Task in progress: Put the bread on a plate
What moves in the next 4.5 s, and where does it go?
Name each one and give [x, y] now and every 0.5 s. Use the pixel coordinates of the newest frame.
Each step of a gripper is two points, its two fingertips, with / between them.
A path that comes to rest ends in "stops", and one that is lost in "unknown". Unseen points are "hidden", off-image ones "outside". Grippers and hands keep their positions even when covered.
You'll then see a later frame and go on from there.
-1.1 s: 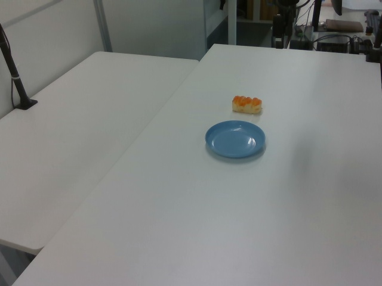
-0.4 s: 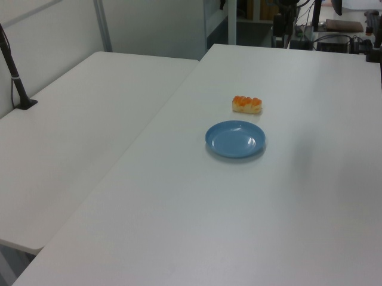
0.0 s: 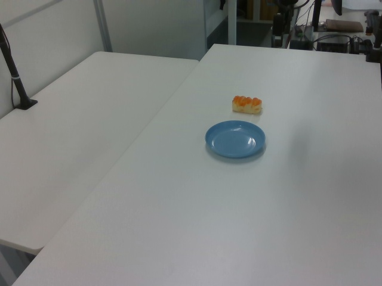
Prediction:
bread loaf: [247, 105] [247, 105] [247, 105] [247, 105] [246, 104] [241, 103] [237, 110] [233, 128] [231, 139] [230, 140]
gripper: [285, 34]/[278, 47] [270, 58]/[262, 70] [263, 80]/[255, 92] [255, 95]/[248, 107] [252, 100]/[245, 111] [242, 102]/[238, 107] [238, 111]/[235, 118] [235, 130]/[230, 137] [234, 135]/[226, 147] [243, 102]/[234, 117]

